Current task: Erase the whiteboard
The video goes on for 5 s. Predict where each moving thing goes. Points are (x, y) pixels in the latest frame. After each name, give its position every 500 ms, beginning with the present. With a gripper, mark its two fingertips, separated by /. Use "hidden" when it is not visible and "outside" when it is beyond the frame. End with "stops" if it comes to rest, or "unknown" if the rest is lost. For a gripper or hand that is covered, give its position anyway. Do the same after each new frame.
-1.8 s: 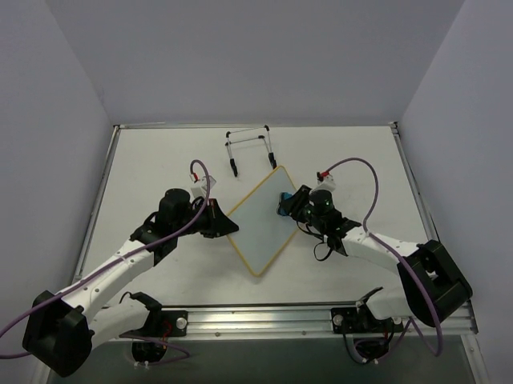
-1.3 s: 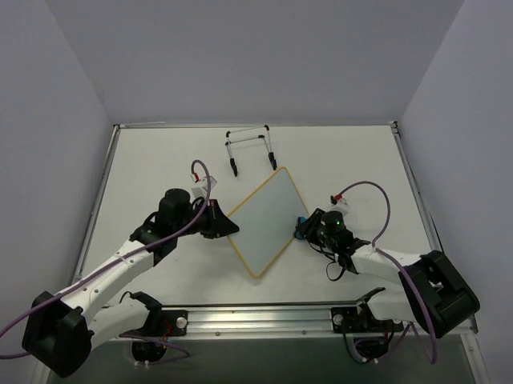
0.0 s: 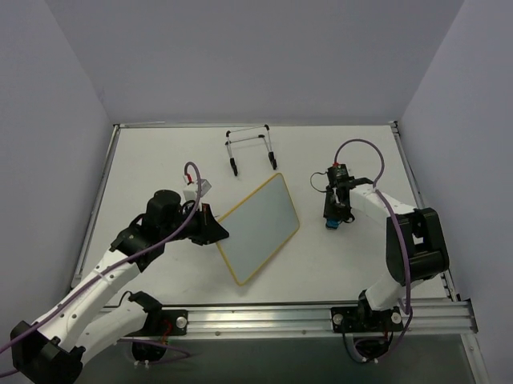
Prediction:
yellow-framed whiteboard: (257, 229) (255, 228) (253, 217) (261, 187) (261, 151) (250, 127) (239, 115) (232, 118) (226, 115) (230, 111) (236, 109)
robot's left gripper: (228, 234)/(228, 234) (225, 234)/(226, 234) (221, 227)/(222, 227) (228, 196)/(229, 197) (223, 153)/(223, 153) (213, 125)/(214, 125) (202, 119)/(202, 119) (198, 125)/(197, 126) (188, 111)/(188, 111) (192, 118)/(193, 118) (200, 110)/(200, 110)
robot's right gripper: (329, 218)/(333, 219) (325, 220)/(340, 223) (331, 205)/(350, 209) (334, 192)/(362, 200) (339, 189)/(367, 196) (334, 191)/(363, 197) (327, 195)/(357, 200) (324, 198)/(354, 201) (325, 197)/(354, 201) (322, 198)/(352, 201) (321, 200)/(350, 202)

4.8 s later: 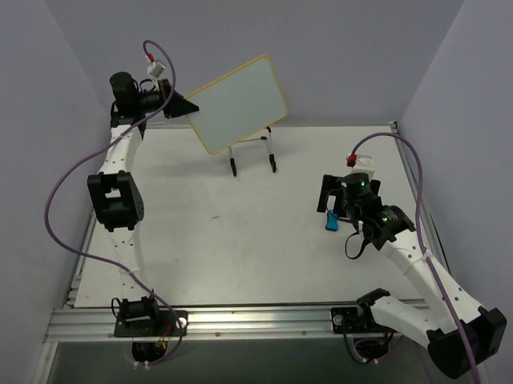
yellow-framed whiteboard: (236, 104) (238, 119) (234, 127) (239, 124) (242, 133) (241, 132) (241, 134) (242, 136) (243, 135) (242, 136) (247, 137)
robot's left gripper: (198, 107)/(199, 107) (202, 118)/(202, 118) (203, 125)/(203, 125) (206, 118)/(206, 119) (209, 124)/(209, 124) (208, 121)/(208, 121) (209, 125)/(209, 125) (210, 127)/(210, 127) (212, 127)/(212, 127) (212, 129)/(212, 129) (219, 128)/(219, 129)
robot's right gripper: (321, 200)/(351, 202) (320, 200)/(350, 203) (319, 201)/(349, 203) (318, 202)/(347, 204) (317, 203)/(346, 204) (316, 203)/(345, 205) (316, 204)/(345, 206) (315, 205)/(344, 206) stops

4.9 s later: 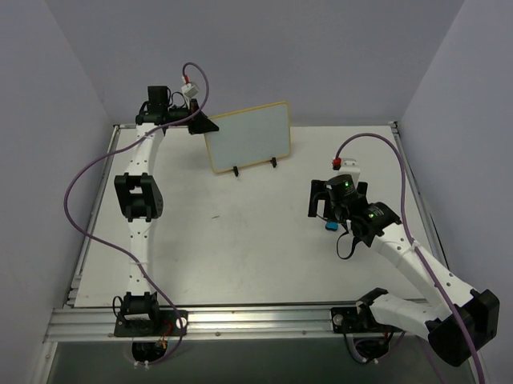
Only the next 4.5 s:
robot's left gripper: (219, 128)/(219, 129) (216, 127)/(217, 129) (210, 125)/(214, 130) (210, 125)/(216, 133) (200, 113)/(213, 125) (158, 111)/(185, 111) (172, 193)/(202, 195) (138, 211)/(169, 208) (125, 213)/(156, 206) (126, 211)/(157, 205)
robot's right gripper: (312, 206)/(342, 207) (311, 206)/(341, 207) (310, 207)/(339, 207) (308, 208)/(338, 208) (308, 208)/(337, 208) (325, 197)/(356, 202) (357, 182)/(391, 192) (363, 191)/(397, 200) (351, 191)/(385, 198) (353, 190)/(387, 197)

